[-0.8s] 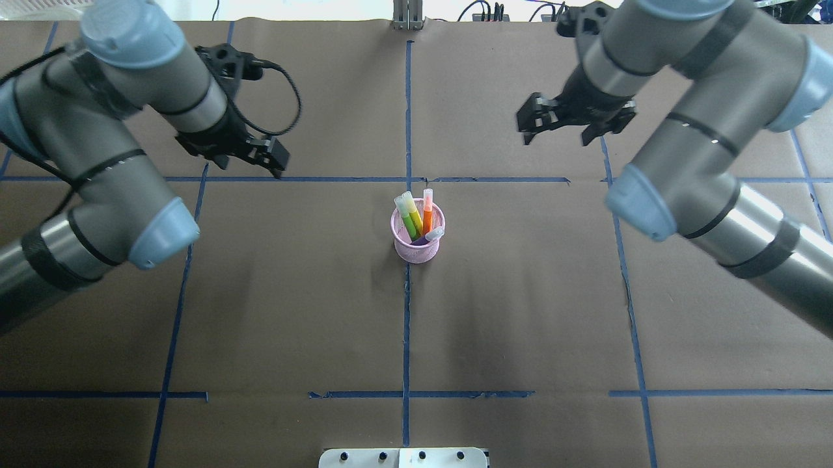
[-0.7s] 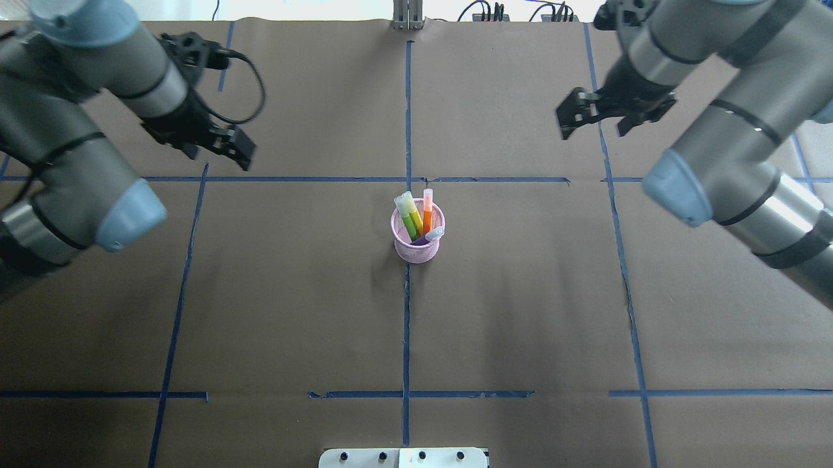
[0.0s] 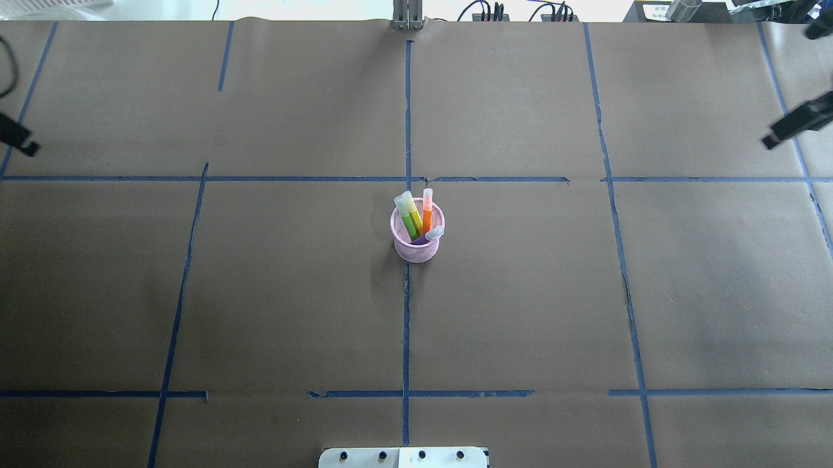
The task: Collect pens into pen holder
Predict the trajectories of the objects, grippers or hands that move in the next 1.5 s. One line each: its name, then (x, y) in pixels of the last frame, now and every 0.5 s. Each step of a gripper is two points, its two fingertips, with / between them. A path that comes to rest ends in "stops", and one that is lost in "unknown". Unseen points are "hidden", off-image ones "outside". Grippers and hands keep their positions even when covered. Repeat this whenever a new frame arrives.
robot's left gripper: outside/(35, 152) outside outside outside
robot's right gripper: (766, 146)/(810, 128) outside outside outside

